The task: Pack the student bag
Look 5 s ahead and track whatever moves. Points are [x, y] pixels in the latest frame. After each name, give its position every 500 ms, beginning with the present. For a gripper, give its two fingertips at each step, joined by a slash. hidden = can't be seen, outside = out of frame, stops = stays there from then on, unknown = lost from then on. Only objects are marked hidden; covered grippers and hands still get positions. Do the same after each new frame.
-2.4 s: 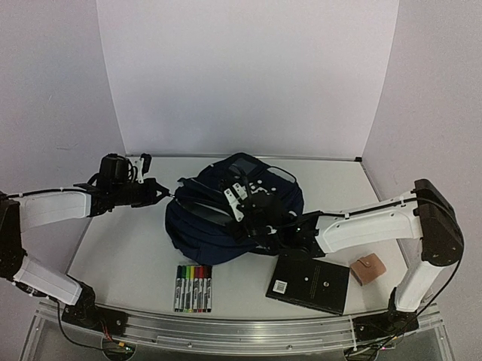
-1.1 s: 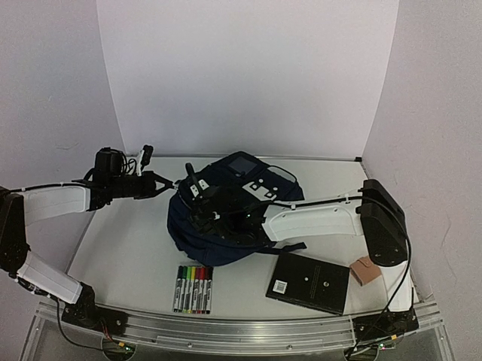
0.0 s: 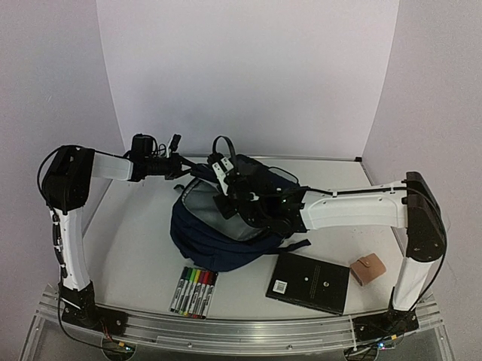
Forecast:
navy blue backpack: [236, 214] [239, 213] [243, 206] [246, 200] [249, 196] [252, 191] stops
black hardcover book: [308, 283] [308, 283] [308, 283] [308, 283] [308, 283] [308, 283] [308, 283] [299, 282] [277, 281] [264, 280] [259, 279]
left gripper: [196, 165]/[194, 168] [206, 162]/[204, 165] [188, 151]/[186, 154] [182, 156]/[180, 160] [205, 192]/[202, 196] [229, 227]/[224, 232] [239, 238]/[233, 243] [244, 238]/[237, 244] [246, 242]/[238, 247] [246, 251]/[238, 256] [246, 258]/[236, 264]
right gripper: [213, 198]/[220, 207] [216, 197]/[222, 206] [217, 182]/[221, 190] [233, 182]/[236, 190] [270, 208]/[275, 216] [308, 234]/[314, 243] [323, 252]/[333, 262] [318, 262]/[335, 274] [290, 246]/[304, 258] [282, 246]/[294, 257] [288, 260]/[303, 271]

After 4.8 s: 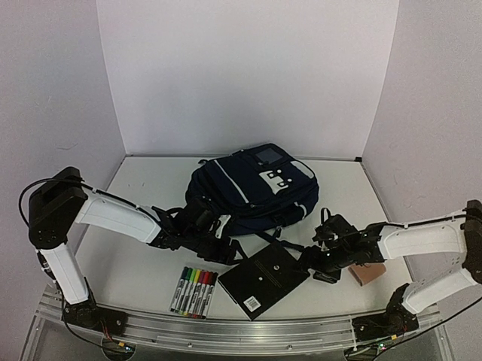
black hardcover book: [264, 280] [252, 277] [249, 275] [251, 276] [253, 276] [258, 270] [259, 268] [257, 272] [249, 261] [243, 250] [241, 243]
left gripper: [248, 259]/[238, 264] [242, 257]/[234, 265] [238, 256]/[230, 264] [237, 257]/[229, 264] [238, 260]/[230, 265] [240, 252]/[233, 257] [242, 250]/[236, 256] [246, 252]/[240, 256] [238, 238]/[234, 241] [231, 225]/[229, 229] [227, 218]/[226, 222]
right gripper: [296, 265]/[311, 277] [277, 253]/[291, 263] [277, 250]/[291, 262] [280, 260]/[293, 271] [273, 262]/[286, 275] [283, 257]/[291, 266] [282, 256]/[291, 265] [276, 243]/[285, 255] [274, 241]/[284, 254] [269, 242]/[280, 254] [262, 241]/[271, 250]

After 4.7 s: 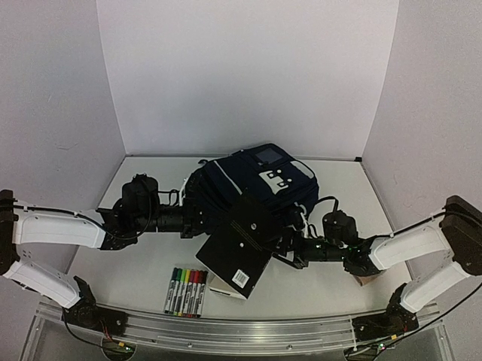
navy blue backpack: [253, 190] [253, 190] [253, 190] [253, 190] [253, 190] [253, 190] [253, 190] [253, 190] [253, 191] [253, 197] [249, 206]
black hardcover book: [241, 245] [242, 242] [245, 236] [247, 232] [245, 232] [224, 218] [175, 210] [154, 209] [157, 209] [174, 211] [202, 203]
left gripper: [228, 220]/[227, 223] [227, 216]/[225, 220] [228, 214]/[227, 219] [230, 216]/[228, 220] [230, 217]/[228, 221] [211, 207]/[210, 210] [163, 201]/[162, 203] [142, 200]/[142, 202] [144, 200]/[143, 202] [161, 202]/[161, 204] [189, 195]/[188, 197]
right gripper: [261, 245]/[271, 255] [263, 237]/[271, 246] [266, 225]/[272, 233] [268, 216]/[272, 224] [266, 215]/[269, 220] [265, 200]/[269, 207] [240, 190]/[245, 204] [215, 190]/[223, 207] [213, 190]/[220, 202] [225, 178]/[229, 184] [232, 171]/[235, 176]

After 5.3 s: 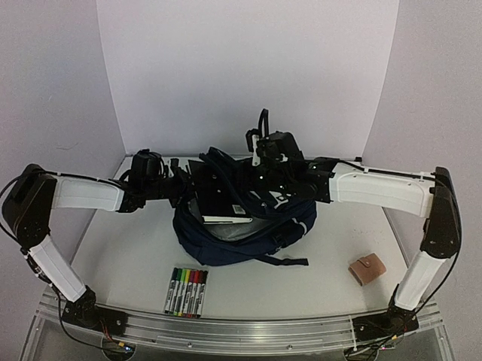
navy blue backpack: [244, 211] [244, 211] [244, 211] [243, 212] [244, 211] [247, 208] [254, 203] [259, 201] stops
black hardcover book: [218, 193] [235, 191] [243, 192] [245, 196] [247, 197] hidden [265, 187] hidden hidden hidden hidden
pack of colored markers: [186, 292] [186, 292] [186, 292] [186, 292] [186, 292] [186, 292] [186, 292] [186, 292] [186, 292] [196, 290] [205, 287]
left gripper: [206, 184]/[206, 187] [221, 181]/[221, 184] [228, 182]/[227, 189] [230, 190]/[228, 201] [240, 199]/[237, 207] [244, 196]/[241, 203] [229, 195]/[226, 199] [197, 234]/[189, 241] [183, 263]/[171, 273] [186, 273]/[177, 280] [191, 274]/[186, 278]
right gripper: [233, 175]/[235, 180] [234, 176]/[236, 180] [234, 177]/[236, 181] [233, 178]/[235, 183] [234, 178]/[237, 183] [242, 176]/[244, 180] [255, 169]/[257, 174] [245, 185]/[248, 190] [219, 239]/[225, 245] [209, 266]/[219, 272] [211, 277]/[222, 282]

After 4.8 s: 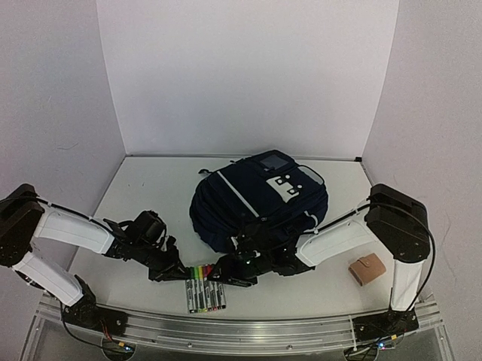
pack of colored markers: [205, 288] [206, 287] [206, 285] [205, 287] [205, 288] [206, 287] [205, 287] [202, 285] [200, 280] [205, 264] [221, 265]
left gripper: [191, 275]/[185, 279] [192, 273]/[187, 278] [194, 268]/[183, 277] [188, 262]/[172, 272] [191, 266]/[177, 276] [193, 270]/[185, 277] [192, 270]/[188, 276] [188, 267]/[184, 271] [184, 262]/[180, 267] [189, 243]/[181, 250] [198, 237]/[196, 243]
right gripper: [207, 277]/[220, 282] [214, 277]/[224, 282] [219, 273]/[226, 278] [216, 267]/[224, 273] [212, 271]/[221, 277] [210, 272]/[223, 277] [212, 271]/[224, 277] [209, 269]/[220, 276] [205, 267]/[214, 273] [208, 251]/[213, 255] [220, 251]/[224, 254]

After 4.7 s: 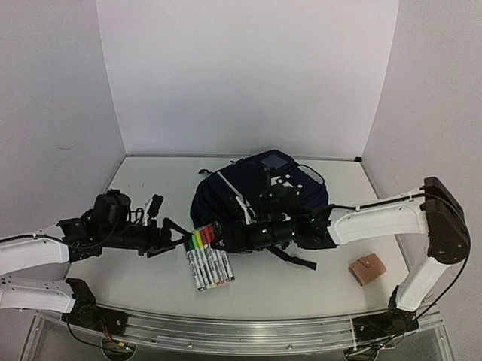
pack of colored markers: [208, 256] [227, 270] [230, 270] [212, 246] [192, 219] [169, 200] [161, 200] [171, 196] [197, 192] [223, 188] [244, 185]
left gripper: [191, 235]/[182, 243] [201, 237]/[203, 244] [212, 244]/[211, 248] [197, 227]/[195, 230] [177, 207]/[175, 210] [155, 193]/[153, 196] [148, 195]/[146, 198] [156, 191]/[154, 194] [182, 186]/[181, 189] [208, 182]/[207, 185] [234, 178]/[233, 182]
right gripper: [210, 244]/[214, 247] [226, 255]/[229, 258] [229, 255]/[232, 258] [235, 235]/[239, 241] [243, 211]/[248, 222] [233, 193]/[240, 208] [211, 204]/[221, 218] [215, 206]/[225, 218] [222, 191]/[229, 201] [229, 177]/[234, 184] [235, 165]/[237, 170]

